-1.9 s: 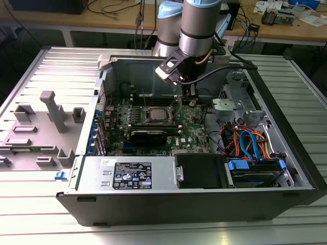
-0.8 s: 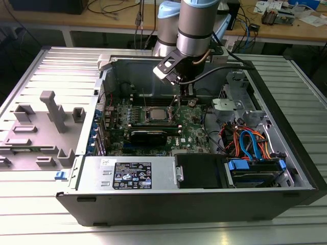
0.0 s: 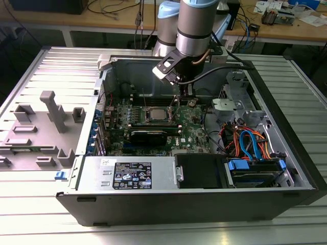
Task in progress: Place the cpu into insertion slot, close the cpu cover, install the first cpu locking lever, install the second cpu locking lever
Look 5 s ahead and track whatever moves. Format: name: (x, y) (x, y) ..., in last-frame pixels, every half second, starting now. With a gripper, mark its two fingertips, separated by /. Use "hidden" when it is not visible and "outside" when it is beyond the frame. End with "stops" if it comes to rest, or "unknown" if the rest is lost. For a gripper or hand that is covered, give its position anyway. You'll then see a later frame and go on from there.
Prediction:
metal CPU socket cover: (175, 107) (174, 107) (174, 107) (174, 107) (173, 107) (173, 107) (172, 107) (172, 106) (171, 106) (169, 107) (167, 107)

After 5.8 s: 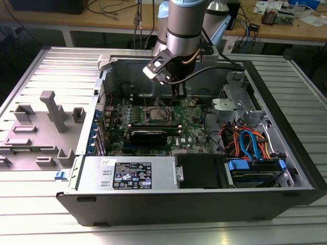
metal CPU socket cover: (164, 108) (162, 110) (161, 112) (159, 114) stops
gripper: (175, 104)/(175, 104) (175, 104)/(175, 104) (175, 104)/(175, 104) (175, 104)/(175, 104) (173, 104)/(173, 104) (172, 104)/(172, 104) (170, 104)/(170, 104) (167, 104)/(167, 104) (164, 105)/(164, 105) stops

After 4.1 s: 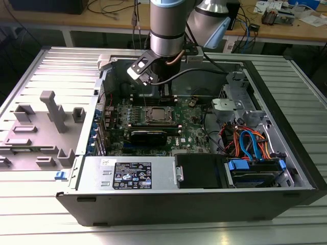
gripper: (163, 105)/(163, 105) (162, 105)/(162, 105) (162, 105)/(162, 105) (162, 105)/(162, 105) (162, 105)/(162, 105) (162, 105)/(162, 105) (160, 106)/(160, 105) (157, 107)/(157, 107) (155, 110)/(155, 110) (153, 113)/(153, 112) (153, 113)/(153, 113)

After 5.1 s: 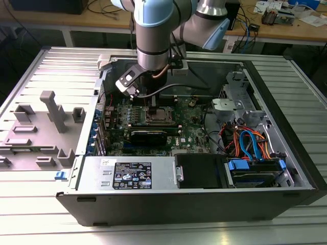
gripper: (153, 113)/(152, 113) (152, 113)/(152, 113) (153, 112)/(153, 112) (155, 112)/(155, 112) (158, 112)/(157, 112) (158, 112)/(158, 112) (159, 112)/(159, 112) (159, 111)/(159, 111) stops

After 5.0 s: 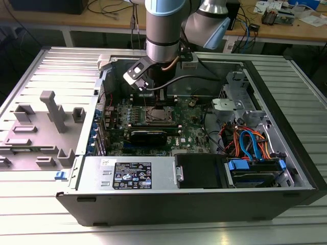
gripper: (159, 109)/(159, 108) (159, 108)/(159, 108) (159, 107)/(159, 107) (159, 106)/(159, 106) (159, 106)/(159, 105) (159, 105)/(159, 105) (159, 105)/(159, 105) (159, 105)/(159, 105) (159, 103)/(159, 103) stops

